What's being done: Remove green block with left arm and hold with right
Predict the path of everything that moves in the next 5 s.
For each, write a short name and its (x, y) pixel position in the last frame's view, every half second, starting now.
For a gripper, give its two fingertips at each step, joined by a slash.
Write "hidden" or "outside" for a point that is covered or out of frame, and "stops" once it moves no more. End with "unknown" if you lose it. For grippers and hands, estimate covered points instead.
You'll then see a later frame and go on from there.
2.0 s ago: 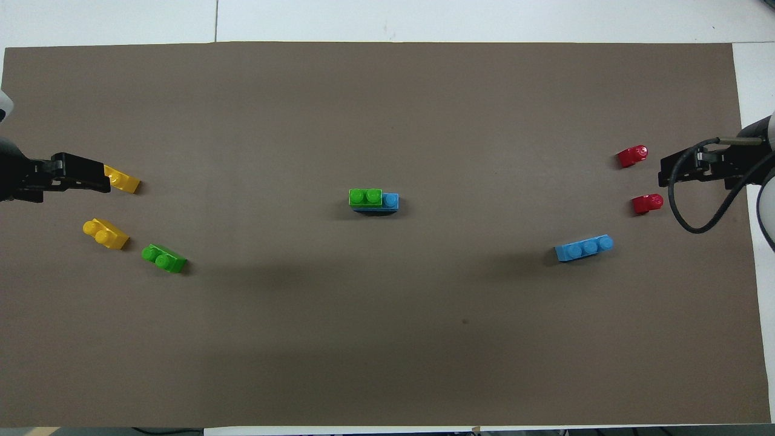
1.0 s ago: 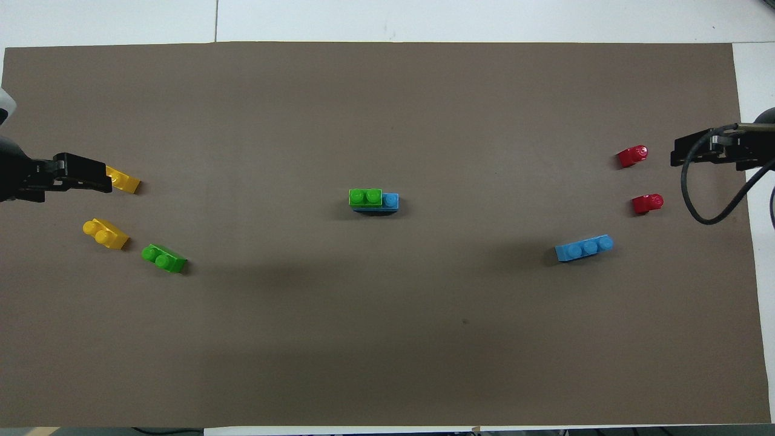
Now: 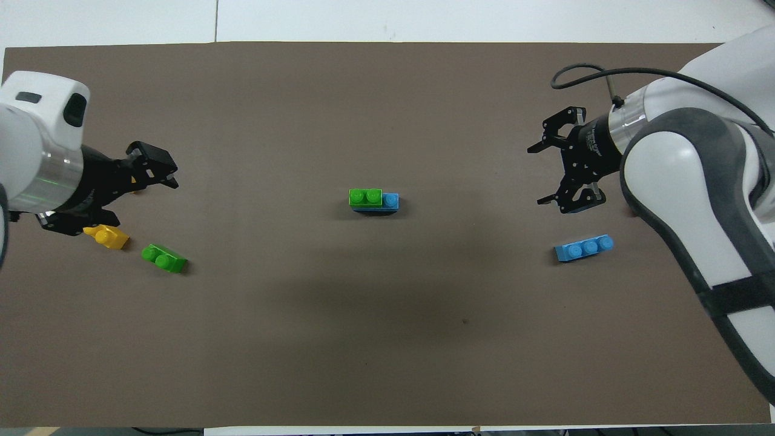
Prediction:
green block: (366, 197) (366, 197) (366, 197) (366, 197) (366, 197) (366, 197) (365, 197) (365, 196) hidden (360, 195) (297, 184)
long blue block: (375, 203) (375, 203) (375, 203) (375, 203) (375, 203) (375, 203) (375, 202) (374, 200) (373, 198) (374, 197) (389, 186)
robot's left gripper: (167, 181)/(112, 215) (254, 181)/(230, 237) (315, 191)/(310, 244) (337, 186)/(339, 236) (342, 167)/(347, 213) (349, 170)/(354, 214) (355, 178)/(361, 221) (353, 178)/(359, 221) (352, 180)/(358, 220) (352, 188)/(355, 204) (290, 172)/(291, 191)
robot's right gripper: (544, 199)/(534, 152) (494, 200)/(488, 156) (461, 205)/(457, 164) (431, 208)/(427, 167) (414, 209)/(412, 170) (397, 212)/(397, 173) (391, 213)/(390, 175) (389, 205)/(388, 185) (384, 203)/(383, 188) (384, 203)/(384, 188) (392, 199)/(391, 184)

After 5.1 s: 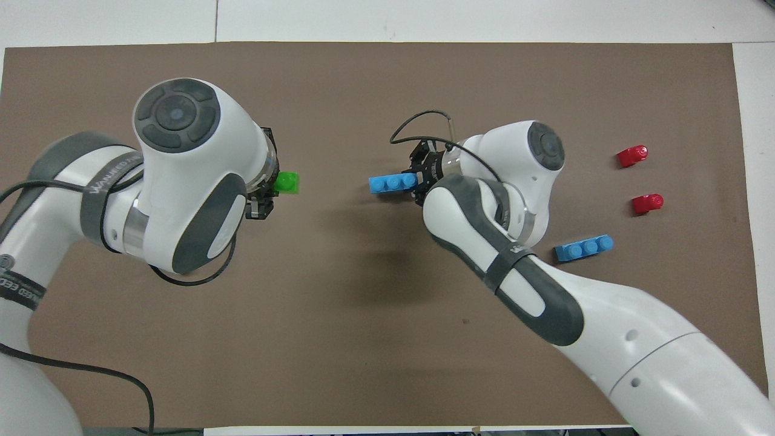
green block: (281, 182) (202, 184) (172, 190) (164, 196) (176, 197) stops
long blue block: (394, 183) (533, 137) (575, 161) (579, 171) (574, 180) stops
robot's left gripper: (272, 172)/(271, 191) (196, 173)/(189, 189) (169, 176)/(161, 191) (167, 185)/(158, 198) (176, 185)/(168, 198) (178, 177)/(162, 202) (167, 156)/(129, 181) (142, 161)/(91, 172) (111, 190)/(50, 195) stops
robot's right gripper: (408, 189)/(406, 173) (550, 143)/(546, 126) (593, 167)/(589, 151) (585, 182)/(582, 167) (583, 186)/(580, 171) (591, 190)/(584, 157) (638, 175)/(621, 130) (691, 159)/(652, 126) (761, 160)/(699, 147) (774, 161)/(706, 159) (773, 162)/(704, 161)

